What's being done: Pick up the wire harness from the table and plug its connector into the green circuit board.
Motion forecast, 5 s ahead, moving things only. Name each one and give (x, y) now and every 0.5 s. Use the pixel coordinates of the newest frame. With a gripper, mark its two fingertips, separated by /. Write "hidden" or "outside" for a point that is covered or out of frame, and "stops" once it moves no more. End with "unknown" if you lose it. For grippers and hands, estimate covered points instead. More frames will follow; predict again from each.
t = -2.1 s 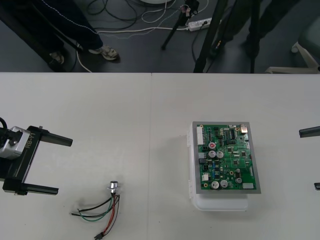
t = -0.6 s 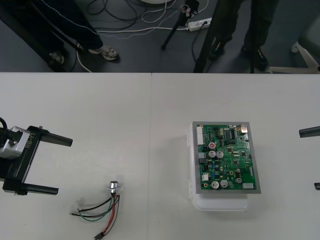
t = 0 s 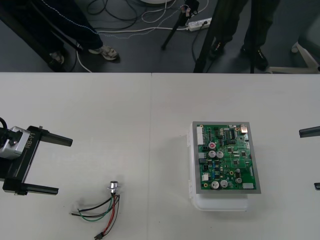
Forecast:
robot's left gripper: (54, 191)/(68, 148) (54, 191)/(68, 148) (53, 196)/(67, 154) (51, 198)/(66, 157) (53, 200)/(73, 161) (58, 189)/(85, 165) (76, 180)/(102, 168) (82, 165)/(108, 169) (96, 175)/(120, 183) (102, 183)/(124, 191) (102, 187)/(124, 195)
robot's right gripper: (312, 183)/(299, 138) (310, 186)/(297, 140) (301, 195)/(288, 149) (311, 194)/(296, 148) outside/(309, 144) outside/(313, 135) (297, 190)/(290, 143) (290, 187)/(284, 139) (291, 186)/(284, 138) (291, 188)/(281, 140) (289, 191)/(278, 142)

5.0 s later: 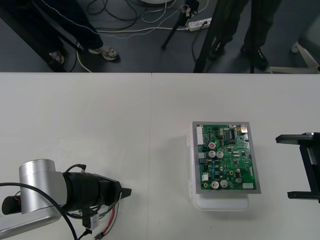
wire harness with metal button: (102, 209) (102, 209) (102, 209) (102, 207) (102, 198) (102, 173) (97, 158) (91, 148) (94, 137) (111, 124) (131, 110)
robot's left gripper: (102, 187)/(124, 195) (103, 185)/(125, 193) (110, 190)/(118, 193) (110, 188)/(117, 191) (108, 176)/(116, 177) (102, 152)/(110, 150) (72, 129)/(81, 125) (63, 131)/(71, 123) (78, 123)/(81, 112) (94, 117)/(94, 104) (111, 112)/(109, 99)

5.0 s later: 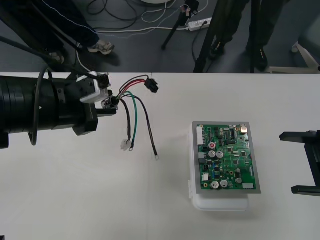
wire harness with metal button: (131, 110) (161, 110) (179, 109) (186, 110) (185, 109) stops
robot's left gripper: (111, 112)/(109, 99) (134, 113)/(130, 100) (149, 120)/(144, 108) (155, 122)/(150, 109) (154, 121)/(149, 109) (154, 121)/(149, 108) stops
robot's right gripper: (292, 186)/(281, 140) (293, 186)/(282, 139) (294, 185)/(282, 139) (290, 170)/(283, 127) (286, 154)/(284, 117) (277, 125)/(283, 96) (262, 96)/(274, 82) (239, 95)/(253, 86) (219, 99)/(236, 96) (210, 99)/(229, 94) (209, 82)/(230, 81)

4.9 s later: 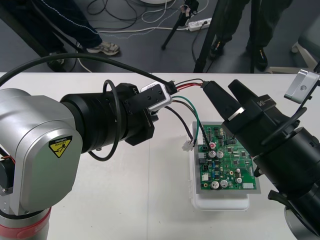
robot's right gripper: (208, 85)/(229, 83) (208, 76)/(229, 78) (194, 87)/(216, 89) (191, 91)/(212, 92) (196, 91)/(209, 92) (202, 90)/(204, 90) (202, 90)/(204, 90) (203, 89)/(204, 89) (201, 86)/(210, 86) (197, 85)/(216, 85) (197, 83)/(216, 82)

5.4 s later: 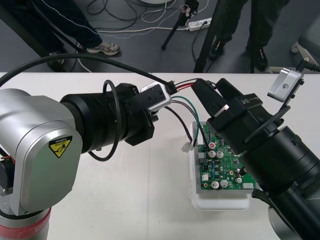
wire harness with metal button: (182, 109) (182, 109) (182, 109) (187, 110) (198, 102) (201, 94) (225, 100) (227, 124) (239, 140) (239, 137) (226, 132)
robot's left gripper: (152, 120)/(147, 107) (152, 120)/(146, 108) (152, 120)/(146, 108) (152, 121)/(146, 107) (157, 130)/(142, 96) (151, 130)/(137, 96) (134, 139)/(125, 102) (128, 147)/(123, 107) (131, 147)/(129, 108) (162, 142)/(159, 98) (187, 143)/(182, 98)
robot's right gripper: (196, 82)/(216, 82) (198, 82)/(215, 82) (206, 82)/(208, 82) (205, 82)/(207, 82) (205, 82)/(207, 82) (214, 75)/(216, 74) (240, 83)/(242, 80) (248, 101)/(248, 97) (268, 123)/(268, 119) (265, 120)/(264, 116) (256, 107)/(256, 103)

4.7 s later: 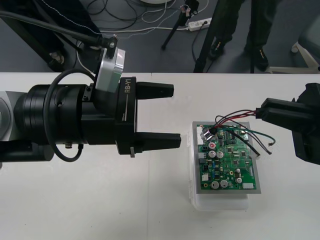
wire harness with metal button: (236, 131) (220, 132) (214, 133) (209, 135) (206, 135) (206, 135) (206, 135) (206, 135) stops
robot's left gripper: (176, 142)/(171, 98) (192, 140)/(187, 96) (202, 144)/(196, 99) (205, 152)/(201, 102) (211, 144)/(206, 97) (211, 151)/(208, 98) (212, 149)/(209, 99) (215, 154)/(212, 103) (215, 152)/(212, 104) (215, 140)/(214, 115) (216, 137)/(215, 119)
robot's right gripper: (263, 111)/(263, 107) (247, 110)/(247, 106) (235, 115)/(234, 110) (233, 115)/(233, 110) (233, 115)/(232, 110) (232, 115)/(231, 110) stops

